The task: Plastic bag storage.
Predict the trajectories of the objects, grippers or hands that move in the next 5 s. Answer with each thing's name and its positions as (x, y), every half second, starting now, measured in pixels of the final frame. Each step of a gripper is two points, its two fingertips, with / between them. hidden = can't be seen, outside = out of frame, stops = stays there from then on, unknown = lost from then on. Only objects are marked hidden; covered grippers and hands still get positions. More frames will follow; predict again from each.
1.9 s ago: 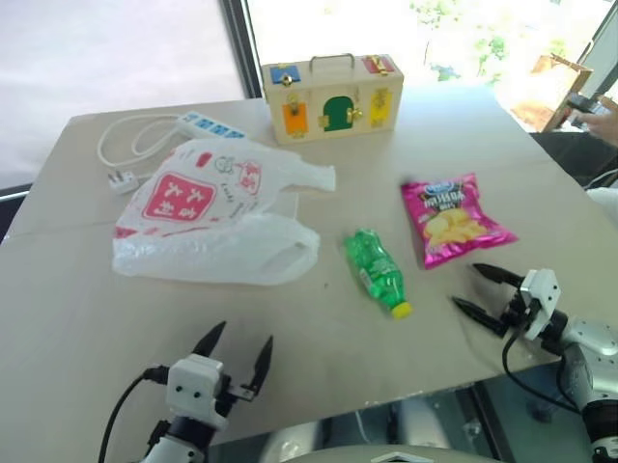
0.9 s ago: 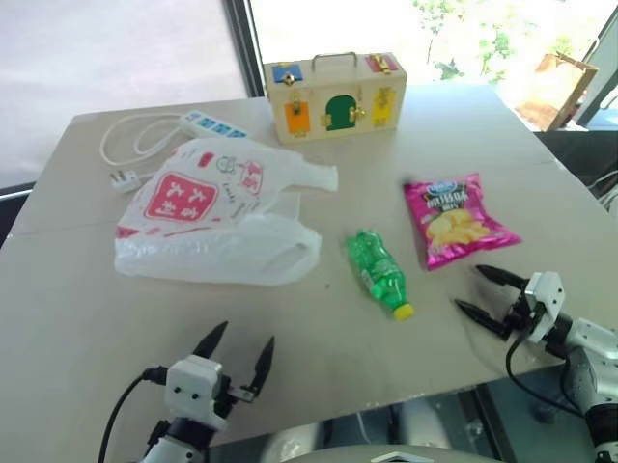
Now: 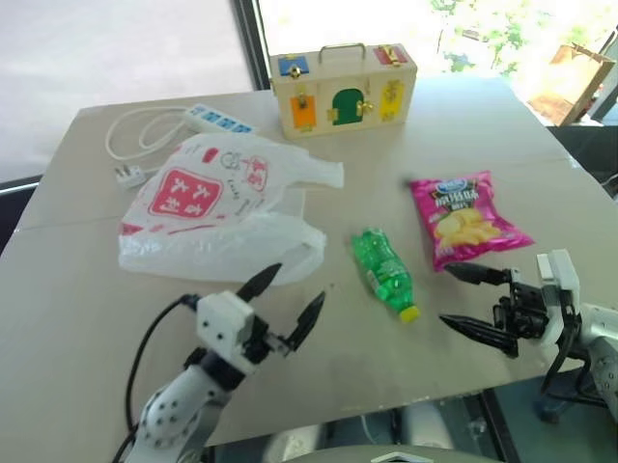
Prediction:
white plastic bag with red print: (227, 210) (221, 211) (216, 211) (217, 209) (222, 204) (228, 200) (282, 194) (309, 200) (300, 201) (292, 203) (293, 199)
green bottle with yellow cap: (384, 272) (382, 272) (380, 271) (380, 254) (382, 227) (383, 199) (399, 207) (377, 235) (337, 211) (298, 188) (303, 197)
pink bag of chips: (464, 220) (461, 219) (457, 217) (456, 217) (457, 216) (458, 216) (454, 212) (455, 211) (451, 210) (446, 209) (443, 210)
left gripper: (281, 263)/(323, 291) (295, 258)/(321, 274) (310, 252)/(318, 257) (313, 237)/(318, 240) (324, 209)/(328, 211) (334, 180)/(338, 183) (366, 227)/(370, 231) (360, 275)/(365, 280) (351, 280)/(355, 285) (341, 285)/(346, 289) (327, 259)/(332, 263)
right gripper: (444, 266)/(438, 315) (429, 255)/(420, 301) (414, 244)/(402, 287) (399, 230)/(382, 263) (393, 225)/(378, 248) (388, 220)/(375, 233) (406, 224)/(392, 241) (390, 248)/(377, 267) (353, 222)/(343, 235) (315, 196)/(308, 203) (380, 207)/(374, 233)

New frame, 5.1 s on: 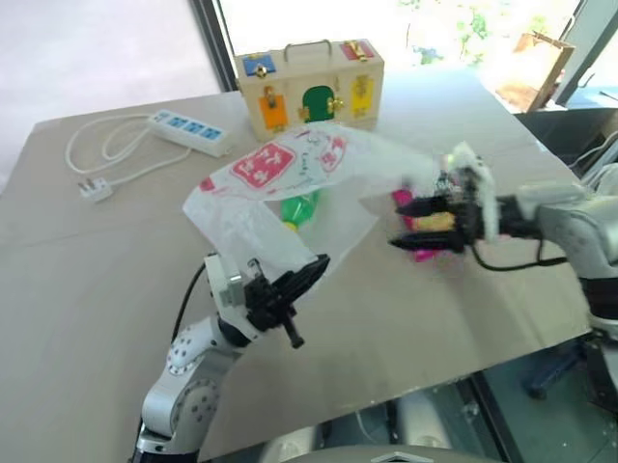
white plastic bag with red print: (294, 198) (297, 204) (297, 205) (299, 205) (297, 207) (300, 207) (304, 208) (307, 209) (305, 209) (300, 209) (298, 203)
green bottle with yellow cap: (303, 196) (305, 199) (305, 201) (303, 201) (303, 201) (308, 201) (312, 200) (316, 199) (312, 200) stops
pink bag of chips: (443, 210) (445, 212) (444, 212) (428, 205) (496, 160) (495, 143) (436, 196) (377, 250) (364, 283) (354, 266) (384, 211)
left gripper: (324, 255)/(329, 258) (324, 259)/(329, 262) (323, 274)/(328, 277) (326, 274)/(330, 277) (326, 276)/(330, 279) (327, 279)/(332, 282) (329, 278)/(333, 281) (331, 278)/(335, 281) (332, 274)/(336, 277) (330, 282)/(334, 285) (331, 290)/(336, 293)
right gripper: (395, 210)/(389, 242) (455, 219)/(460, 225) (447, 214)/(457, 226) (434, 210)/(443, 229) (504, 168)/(511, 180) (518, 151)/(522, 158) (459, 200)/(464, 206) (401, 249)/(406, 255) (386, 287)/(391, 293) (371, 271)/(377, 277) (407, 225)/(411, 231)

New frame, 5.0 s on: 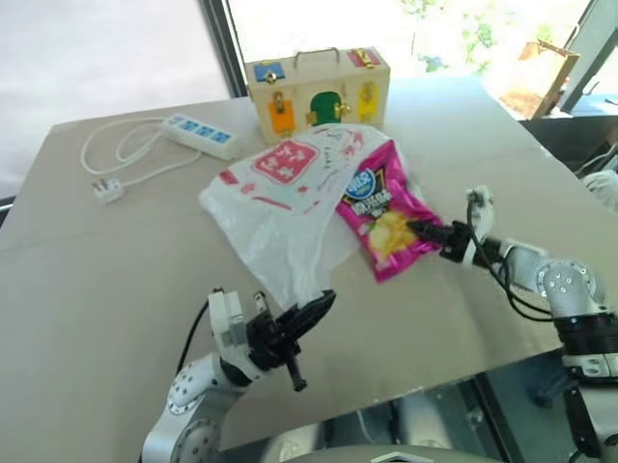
white plastic bag with red print: (298, 203) (298, 207) (294, 207) (293, 207) (292, 206) (292, 207) (293, 203) (295, 207) (296, 207) (299, 207) (319, 173)
green bottle with yellow cap: (308, 197) (311, 196) (306, 197) (305, 196) (303, 196) (300, 197) (293, 196) (295, 195) (298, 195) (301, 194) (320, 198)
pink bag of chips: (384, 211) (380, 226) (369, 222) (381, 238) (394, 257) (377, 260) (335, 207) (320, 203) (323, 206) (325, 206) (331, 179)
left gripper: (331, 290)/(336, 293) (335, 287)/(340, 290) (336, 287)/(340, 291) (338, 285)/(342, 289) (340, 282)/(343, 286) (338, 293)/(343, 298) (341, 293)/(346, 298) (341, 287)/(346, 290) (343, 281)/(347, 285) (343, 277)/(348, 281) (291, 161)/(297, 164)
right gripper: (407, 225)/(411, 231) (402, 232)/(408, 237) (362, 237)/(368, 243) (384, 251)/(390, 258) (408, 269)/(413, 276) (386, 273)/(392, 279) (334, 216)/(339, 222) (337, 214)/(317, 244) (426, 161)/(402, 186) (408, 210)/(393, 241) (450, 123)/(444, 141)

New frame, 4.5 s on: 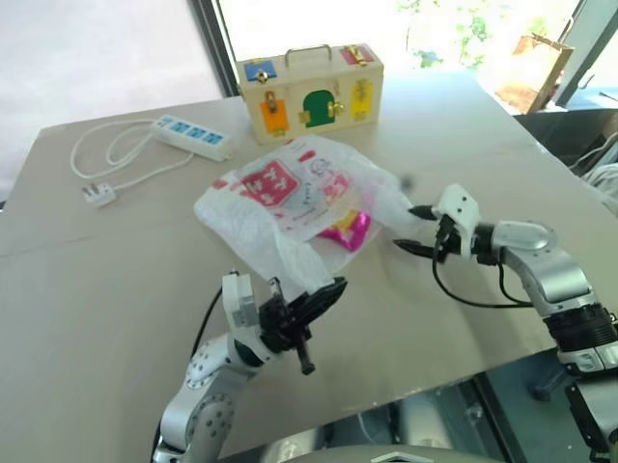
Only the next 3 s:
white plastic bag with red print: (299, 207) (319, 173) (338, 139) (348, 127) (344, 147) (329, 185) (315, 217)
green bottle with yellow cap: (301, 194) (320, 198) (338, 203) (352, 209) (353, 212) hidden hidden
pink bag of chips: (325, 206) (331, 179) (337, 151) (346, 152) (331, 177) (312, 209) (303, 248)
left gripper: (343, 277)/(348, 281) (291, 161)/(297, 164) (239, 46)/(247, 47) (203, 5)/(213, 4) (201, 75)/(218, 74) (204, 230)/(235, 235) (204, 298)/(242, 307)
right gripper: (408, 210)/(393, 241) (450, 123)/(444, 141) (493, 35)/(494, 40) (502, 3)/(512, 0) (483, 60)/(492, 60) (470, 194)/(457, 210) (472, 251)/(452, 275)

